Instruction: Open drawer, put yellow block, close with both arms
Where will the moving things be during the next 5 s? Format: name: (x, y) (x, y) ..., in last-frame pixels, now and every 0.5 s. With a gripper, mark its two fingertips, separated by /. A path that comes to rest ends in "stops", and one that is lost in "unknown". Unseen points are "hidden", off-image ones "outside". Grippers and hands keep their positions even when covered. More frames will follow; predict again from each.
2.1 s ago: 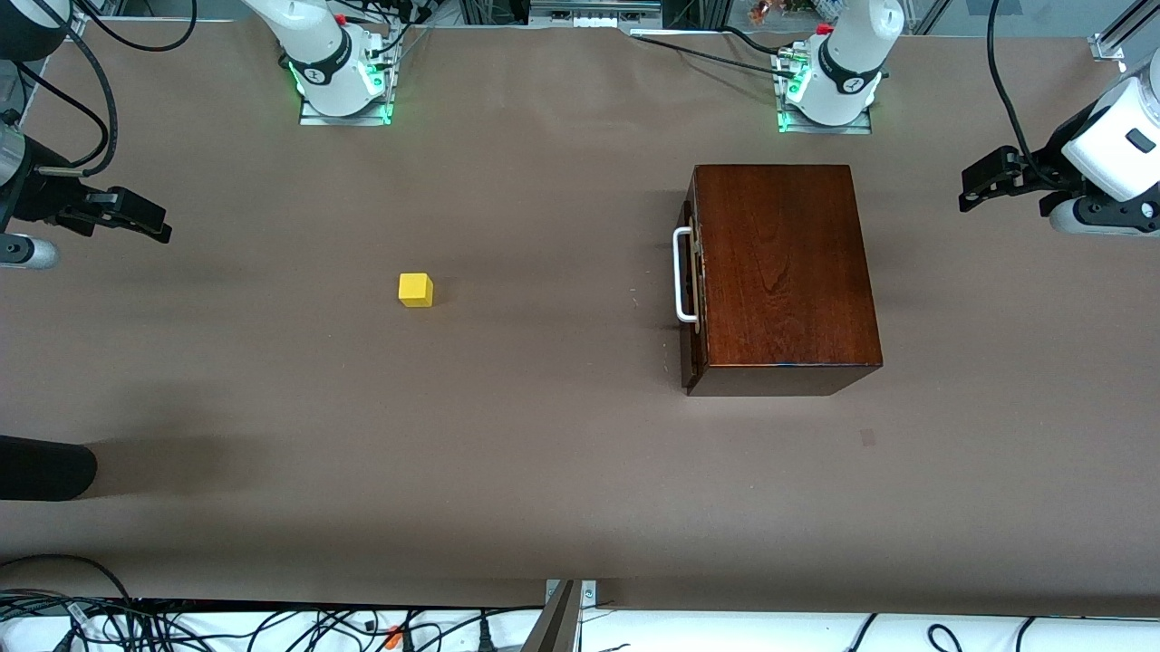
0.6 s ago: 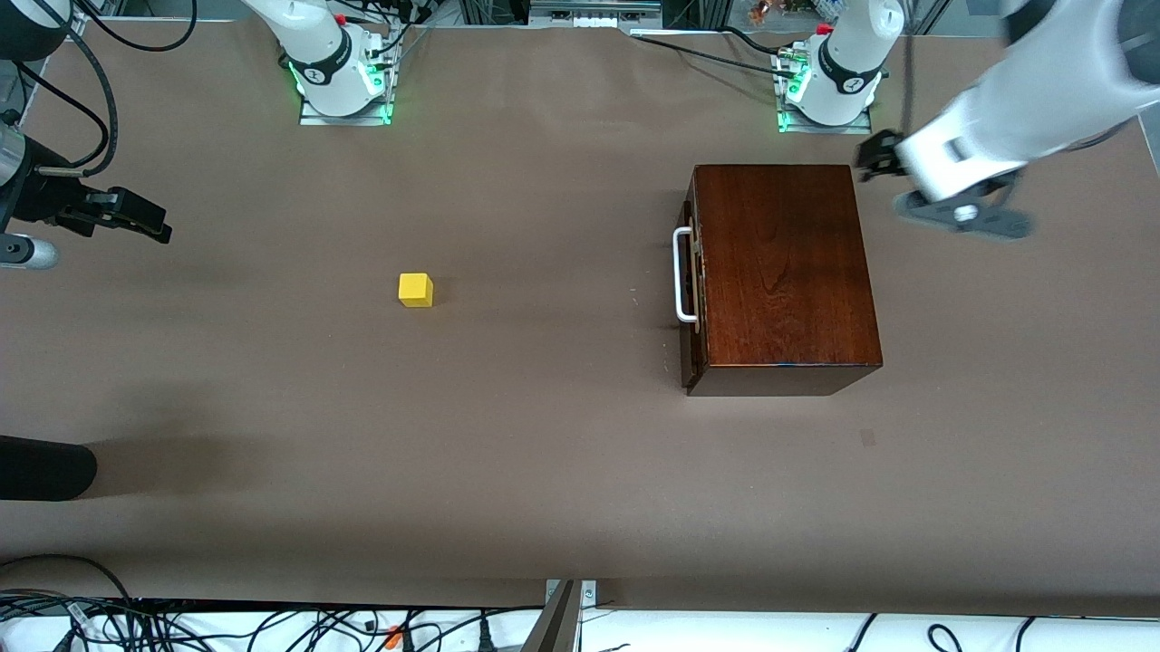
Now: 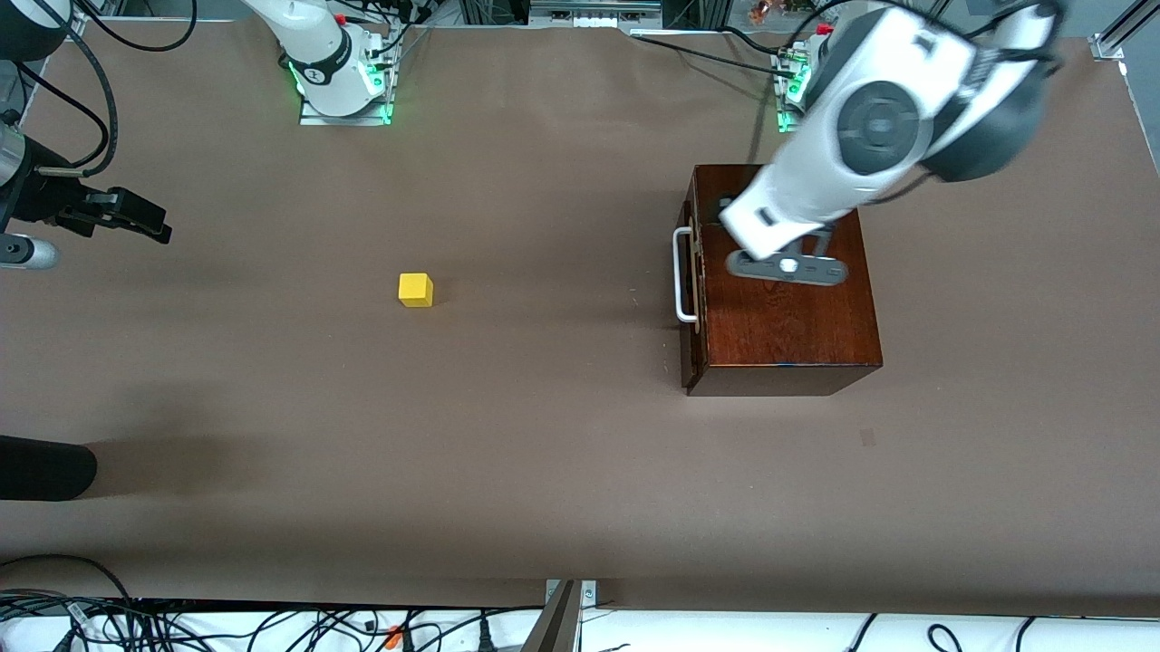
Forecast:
robot's left gripper: (724, 224)/(786, 231) (642, 241)/(700, 244) (640, 258)/(693, 262) (642, 265)/(694, 270) (638, 269)/(690, 276) (643, 268)/(694, 274) (638, 262)/(689, 267) (637, 259)/(688, 264) stops

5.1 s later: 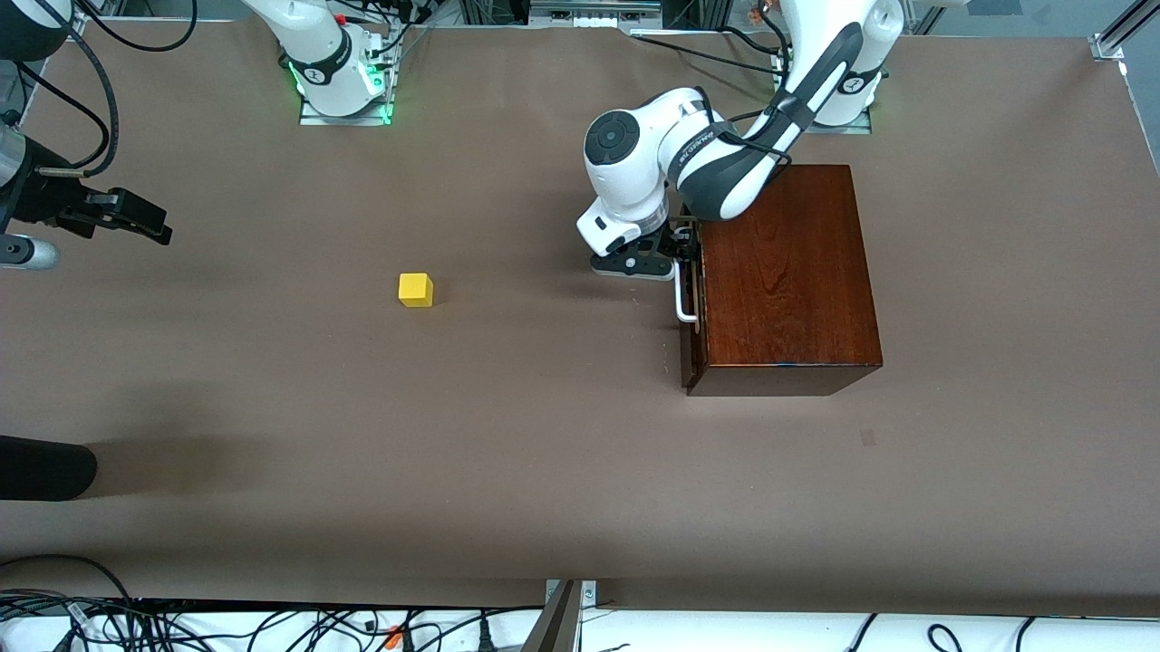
wooden drawer with white handle: (758, 277) (756, 277) (747, 277) (729, 277) (710, 277) (708, 277) (698, 277) stops
robot's left gripper: (631, 259)/(680, 263) (628, 261)/(677, 264) (617, 263)/(666, 265) (587, 264)/(637, 266) (578, 264)/(628, 267) (575, 264)/(625, 266) (566, 261)/(616, 265) (560, 260)/(609, 264) (566, 258)/(617, 262) (608, 251)/(665, 253) (717, 268)/(783, 273)
robot's right gripper: (95, 231)/(166, 238) (95, 231)/(166, 238) (95, 231)/(166, 238) (95, 231)/(166, 238) (96, 231)/(166, 238) (96, 231)/(166, 238) (95, 232)/(166, 238) (95, 232)/(166, 238) (95, 232)/(166, 238) (97, 233)/(167, 239) (123, 235)/(194, 237)

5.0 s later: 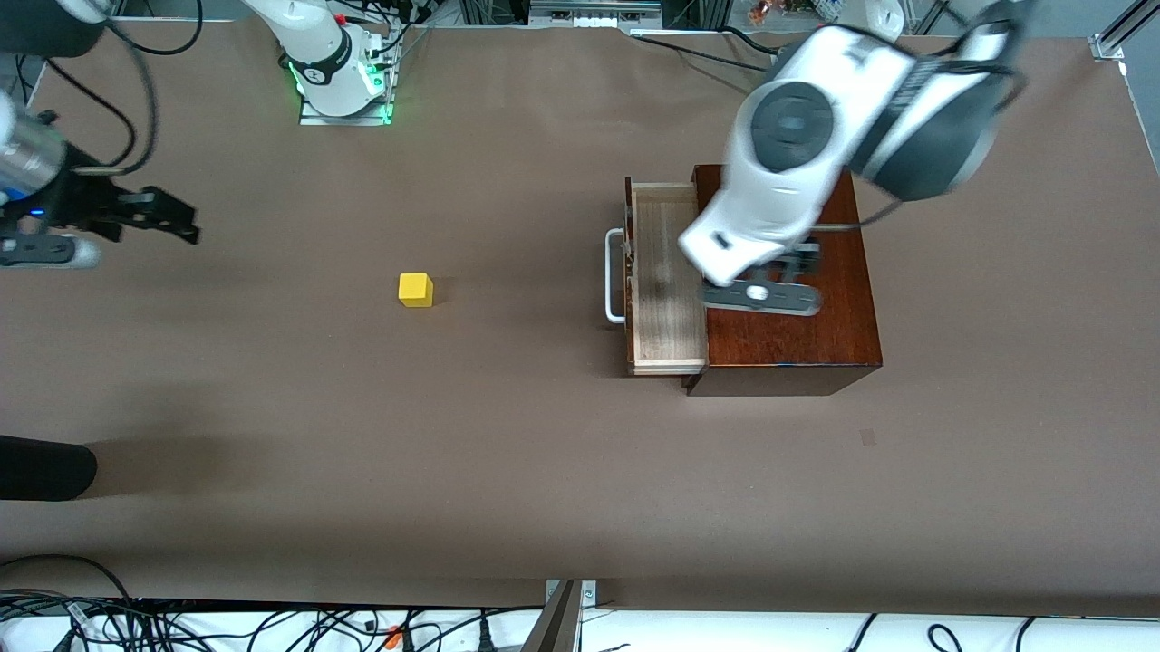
yellow block: (415, 290) (415, 290) (415, 290) (415, 290) (415, 290) (415, 290) (411, 293) (376, 282) (337, 240) (414, 193) (532, 174)
robot's left gripper: (713, 268)/(779, 273) (859, 268)/(931, 277) (956, 244)/(1032, 248) (976, 235)/(1053, 242) stops
robot's right gripper: (120, 235)/(191, 237) (242, 213)/(312, 213) (315, 250)/(374, 254) (377, 270)/(424, 276) (395, 283)/(439, 287) (389, 287)/(434, 290) (399, 291)/(427, 292) (362, 291)/(392, 295) (309, 231)/(345, 242) (396, 171)/(425, 194) (535, 154)/(551, 184)

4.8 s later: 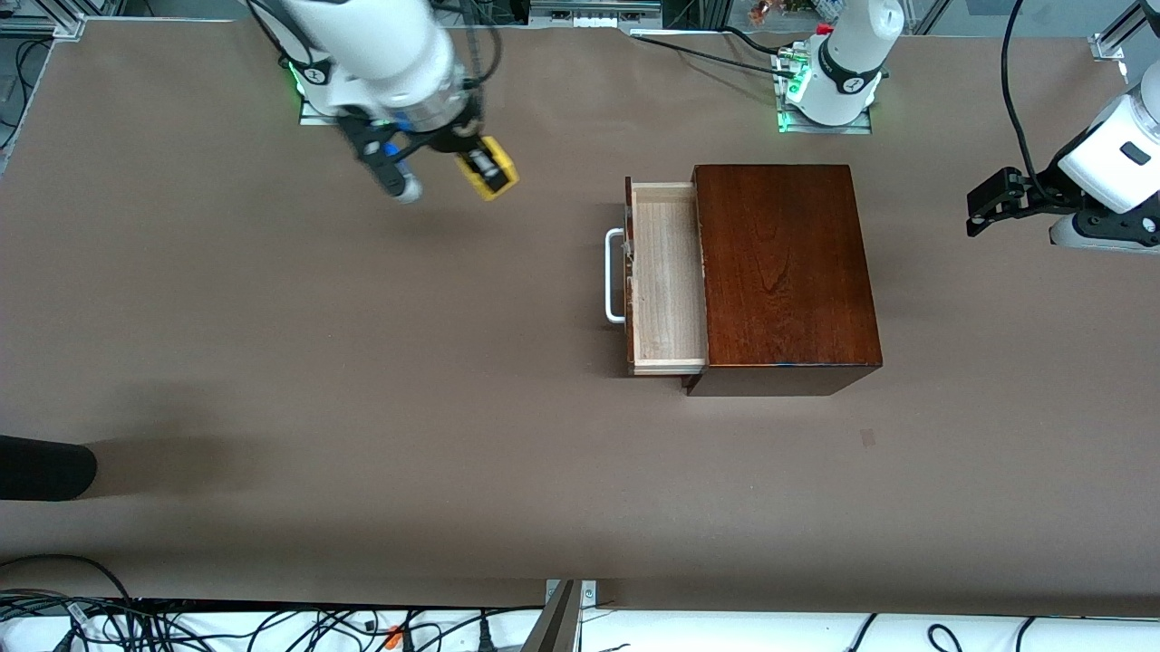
yellow block: (486, 168) (587, 180) (645, 209) (658, 235) (661, 247) stops
robot's left gripper: (972, 230)/(1048, 236) (972, 230)/(1049, 236) (973, 230)/(1050, 236) (974, 230)/(1051, 236) (974, 230)/(1051, 236) (974, 230)/(1050, 236) (970, 229)/(1046, 236) (861, 194)/(930, 220) (698, 189)/(742, 236) (606, 210)/(627, 263) (571, 211)/(572, 260)
robot's right gripper: (477, 156)/(499, 184) (589, 161)/(600, 192) (650, 194)/(656, 224) (658, 224)/(661, 252) (660, 237)/(661, 265) (654, 232)/(654, 281) (567, 217)/(574, 276) (399, 209)/(436, 263) (236, 209)/(295, 242) (138, 221)/(204, 234) (85, 226)/(155, 232)

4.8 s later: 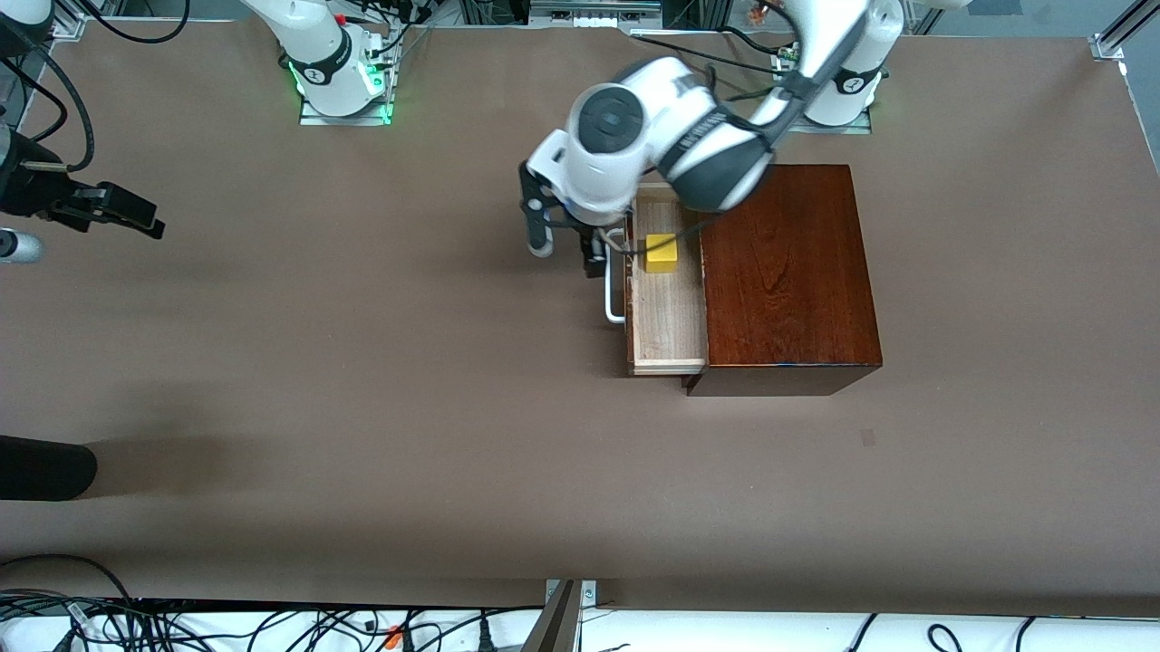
wooden drawer with white handle: (691, 277) (691, 277) (693, 277) (710, 277) (731, 277) (755, 277) stops
robot's left gripper: (582, 214)/(591, 266) (572, 229)/(570, 276) (591, 243)/(586, 289) (612, 247)/(608, 295) (650, 263)/(649, 313) (660, 266)/(659, 316) (663, 267)/(663, 317) (668, 268)/(668, 319) (641, 249)/(656, 301) (701, 213)/(745, 256) (843, 215)/(907, 248)

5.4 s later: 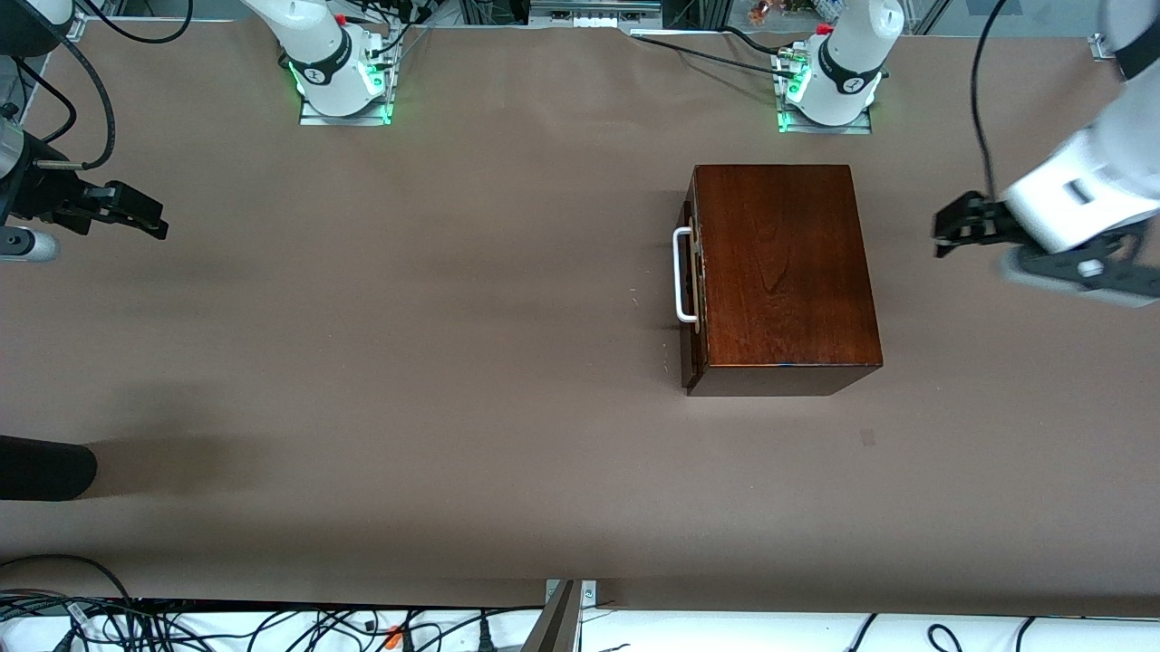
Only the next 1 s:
robot's left gripper: (943, 250)/(1022, 266) (980, 228)/(1055, 232) (967, 227)/(1040, 231)

